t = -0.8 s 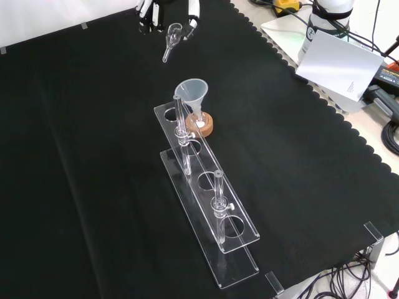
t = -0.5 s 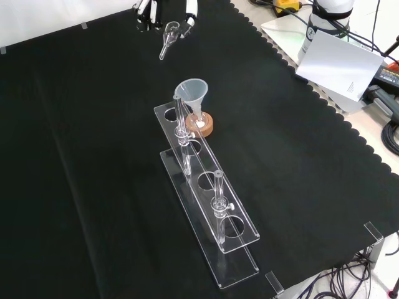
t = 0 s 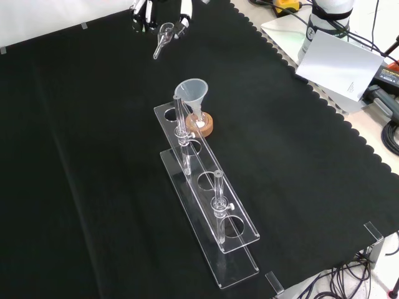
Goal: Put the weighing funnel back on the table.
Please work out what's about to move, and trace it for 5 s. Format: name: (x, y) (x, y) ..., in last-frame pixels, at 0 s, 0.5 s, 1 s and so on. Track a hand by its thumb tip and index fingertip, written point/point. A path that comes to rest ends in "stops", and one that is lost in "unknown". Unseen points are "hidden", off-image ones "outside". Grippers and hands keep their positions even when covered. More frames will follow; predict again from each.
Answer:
glass weighing funnel: (164, 37) (158, 45) (152, 54) (143, 63) (135, 73) (135, 83) (137, 88) (140, 93) (140, 95) (142, 97) (142, 98)
robot hand: (175, 36)/(153, 30) (169, 44)/(147, 37) (162, 52)/(141, 45) (152, 61)/(133, 56) (143, 71)/(126, 66) (142, 81)/(126, 76) (143, 86)/(128, 82) (148, 91)/(132, 87) (150, 94)/(134, 90) (153, 97)/(135, 92) (152, 90)/(125, 87)

